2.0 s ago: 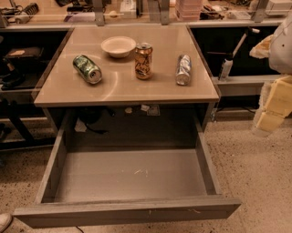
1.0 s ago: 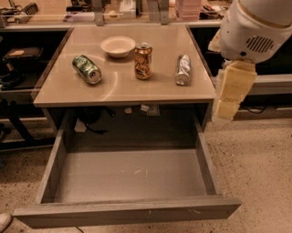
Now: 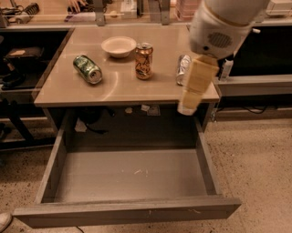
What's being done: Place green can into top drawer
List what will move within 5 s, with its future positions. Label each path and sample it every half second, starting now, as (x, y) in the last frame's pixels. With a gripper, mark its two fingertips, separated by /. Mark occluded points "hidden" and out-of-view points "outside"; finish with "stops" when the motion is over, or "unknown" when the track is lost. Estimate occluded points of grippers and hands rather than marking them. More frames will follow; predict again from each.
robot gripper with yellow fingers: (186, 112)/(190, 42) (159, 105)/(166, 39) (153, 107)/(162, 42) (125, 98)/(138, 40) (109, 91)/(128, 40) (98, 85)/(122, 40) (83, 73)/(119, 38) (69, 60)/(110, 35) (62, 54)/(104, 32) (60, 58)/(102, 38) (60, 63)/(101, 45)

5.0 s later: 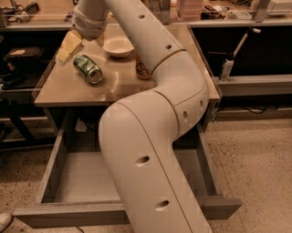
green can: (87, 69) (87, 69) (87, 69) (87, 69) (87, 70) (86, 71) (86, 72) (89, 71) (95, 71) (104, 72) (106, 78)
robot gripper with yellow fingers: (60, 63)/(101, 45) (60, 68)/(100, 50) (61, 74)/(99, 56) (63, 75)/(97, 59) (65, 75)/(94, 61) (68, 75)/(91, 62) (71, 75)/(89, 63) (74, 74)/(92, 61) (79, 75)/(99, 61) (85, 74)/(107, 61) (87, 80)/(110, 66)

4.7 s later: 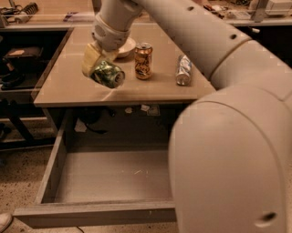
green can: (106, 74) (106, 81) (106, 88) (105, 108) (104, 122) (104, 136) (103, 152) (108, 164) (111, 168) (114, 170) (113, 170)
robot gripper with yellow fingers: (87, 76)/(110, 61) (87, 83)/(110, 69) (87, 90)/(110, 76) (85, 107)/(110, 94) (84, 120)/(111, 109) (85, 133)/(112, 123) (87, 148)/(113, 141) (92, 158)/(118, 152) (97, 161)/(122, 157) (100, 163)/(125, 160) (99, 162)/(126, 160)

